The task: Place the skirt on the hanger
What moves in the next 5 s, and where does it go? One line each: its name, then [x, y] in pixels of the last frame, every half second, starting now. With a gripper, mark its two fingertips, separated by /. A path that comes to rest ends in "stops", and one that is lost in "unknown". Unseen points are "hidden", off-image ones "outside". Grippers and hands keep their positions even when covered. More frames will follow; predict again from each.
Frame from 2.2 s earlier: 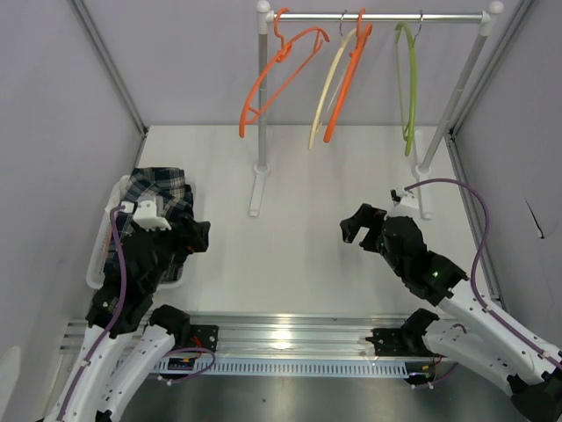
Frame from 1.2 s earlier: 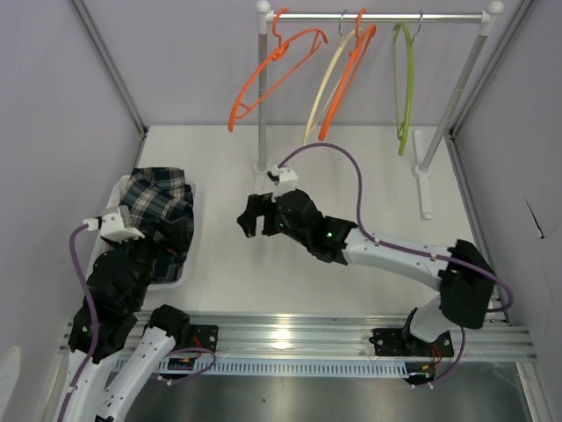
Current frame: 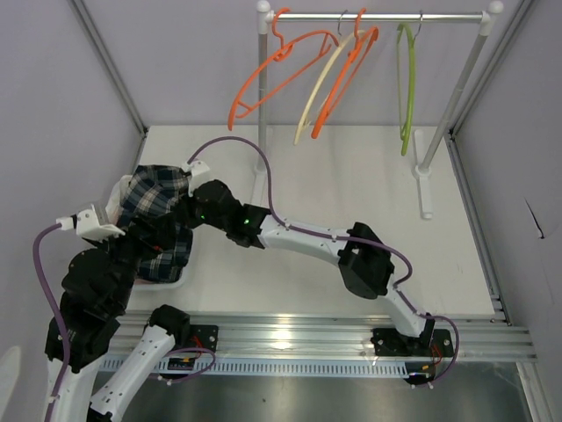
dark plaid skirt: [155, 222] [186, 217] [233, 215] [298, 223] [319, 234] [317, 236] [317, 237] [317, 237] [319, 233] stops
robot's left gripper: [143, 222]/[172, 212] [159, 212]/[174, 208] [202, 217]/[222, 217] [241, 228]/[262, 234] [273, 251]/[297, 261] [283, 256]/[308, 266] [283, 249]/[300, 253] [287, 245]/[287, 245] [277, 240]/[277, 240] [281, 237]/[281, 237] [282, 238]/[282, 238]
robot's right gripper: [174, 211]/[176, 210] [203, 164]/[205, 163] [249, 174]/[251, 173] [319, 188]/[321, 188] [329, 212]/[331, 212] [329, 214]/[331, 214] [327, 217]/[329, 217] [323, 227]/[340, 226] [329, 252]/[352, 252] [325, 279]/[336, 279] [314, 274]/[326, 274]

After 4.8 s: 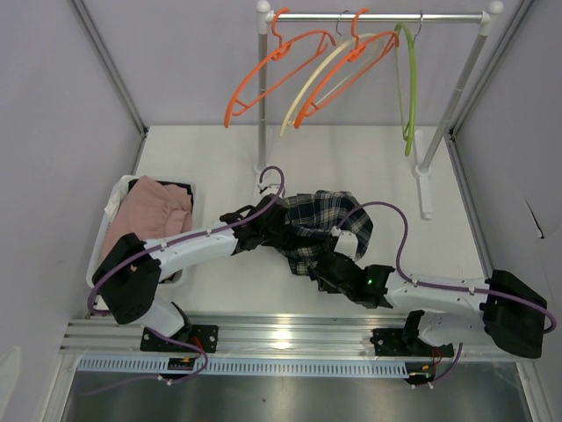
dark plaid skirt: [322, 231] [322, 231] [320, 231] [314, 235] [321, 239] [327, 243] [328, 243] [329, 243] [331, 243] stops
robot's left gripper: [281, 238]/[281, 238] [281, 238]/[281, 238] [279, 237]/[279, 237] [269, 208]/[269, 208] [257, 181]/[257, 181] [264, 247]/[264, 247] [266, 245]/[269, 246] [264, 246]/[274, 248] [258, 253]/[272, 255] [269, 250]/[269, 250] [273, 246]/[273, 246]
robot's right gripper: [319, 278]/[329, 278] [313, 271]/[324, 271] [328, 269]/[328, 269] [368, 224]/[368, 224] [400, 170]/[400, 170] [377, 243]/[377, 243] [373, 243]/[376, 244] [375, 241]/[377, 242] [373, 239]/[376, 240] [357, 231]/[380, 236] [350, 221]/[376, 222]

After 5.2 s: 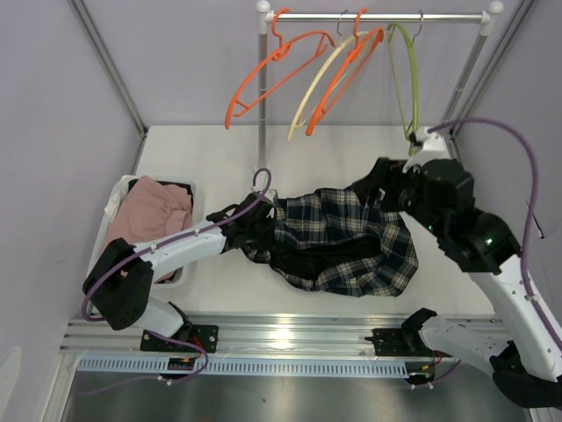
green hanger: [407, 84] [407, 84] [407, 84] [407, 84] [408, 84] [411, 84] [414, 85] [414, 104] [407, 159] [348, 247] [348, 262]
robot's right gripper: [354, 183]/[381, 183] [387, 100]/[421, 103] [405, 78]/[435, 81] [406, 81]/[416, 83] [410, 82]/[413, 82] [412, 78]/[416, 79] [415, 70]/[419, 71] [425, 85]/[429, 86] [411, 150]/[414, 150] [357, 242]/[359, 241] [353, 255]/[355, 254]

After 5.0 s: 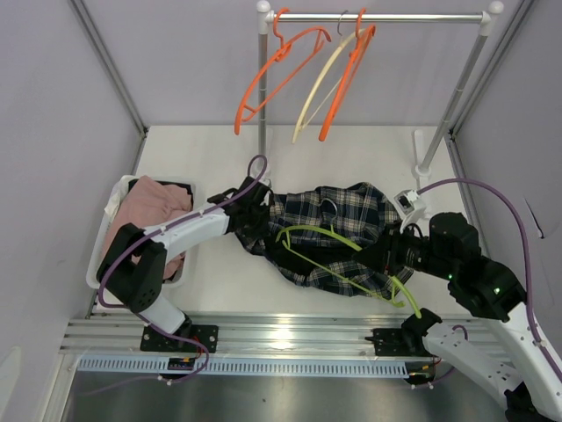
dark plaid skirt: [328, 240] [326, 240] [321, 243] [312, 256] [308, 260] [307, 261] [305, 262] stops
green hanger: [348, 262] [337, 270] [326, 268] [319, 267] [317, 266] [312, 272] [316, 269] [311, 286] [314, 312] stops
robot's left gripper: [266, 237]/[266, 237] [268, 236]/[268, 236] [263, 236]/[263, 236] [255, 233]/[255, 233] [253, 232]/[253, 232] [253, 235]/[254, 235] [258, 238]/[259, 238] [261, 243]/[261, 243] [267, 242]/[267, 242] stops
robot's right gripper: [353, 255]/[355, 254] [336, 263]/[338, 262] [326, 262]/[329, 260] [326, 258]/[329, 256] [329, 254]/[332, 252] [317, 260]/[320, 257] [320, 258]/[322, 255] [299, 263]/[305, 259] [296, 269]/[306, 262] [328, 292]/[339, 288] [327, 318]/[341, 313]

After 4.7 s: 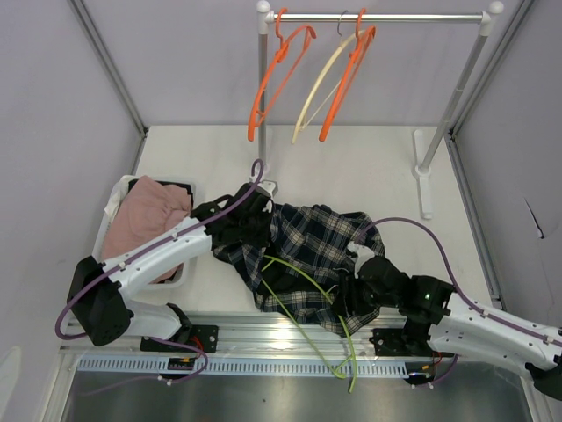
green hanger: [314, 312] [314, 312] [311, 312] [314, 301] [306, 289] [302, 280] [307, 280] [312, 280] stops
robot's left gripper: [269, 241]/[269, 242] [269, 243]/[270, 243] [269, 244]/[269, 244] [269, 243]/[269, 243] [265, 239]/[265, 239] [262, 234]/[262, 234] [262, 229]/[281, 237] [244, 243]/[263, 251] [250, 252]/[270, 262] [258, 249]/[258, 249] [264, 240]/[264, 240]
robot's right gripper: [331, 310]/[343, 306] [325, 320]/[339, 315] [323, 315]/[325, 315] [330, 300]/[333, 299] [311, 288]/[314, 286] [308, 277]/[311, 275] [309, 273]/[312, 270] [314, 269]/[317, 267] stops

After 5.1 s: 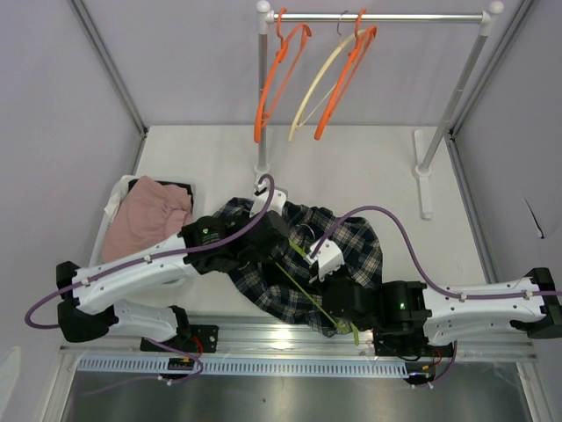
dark plaid skirt: [300, 266] [299, 267] [299, 268] [296, 268] [296, 268] [297, 268] [297, 268] [294, 269] [292, 267] stops
green hanger: [311, 278] [308, 280] [325, 274] [327, 275] [326, 276] [326, 277] [321, 280] [310, 269] [303, 218] [273, 182] [272, 180]
robot's left gripper: [264, 241]/[264, 241] [276, 243]/[276, 243] [266, 234]/[284, 244] [268, 217]/[285, 237] [289, 226]/[300, 248] [283, 222]/[295, 240] [277, 238]/[277, 239] [266, 244]/[266, 245] [241, 227]/[242, 227] [230, 212]/[231, 212] [234, 215]/[235, 215]
robot's right gripper: [313, 267]/[316, 265] [307, 266]/[310, 263] [325, 259]/[329, 257] [331, 262]/[333, 260] [331, 262]/[334, 260] [331, 262]/[334, 259] [328, 261]/[330, 258] [318, 255]/[331, 247] [340, 231]/[367, 230] [337, 281]/[354, 278] [319, 303]/[335, 299]

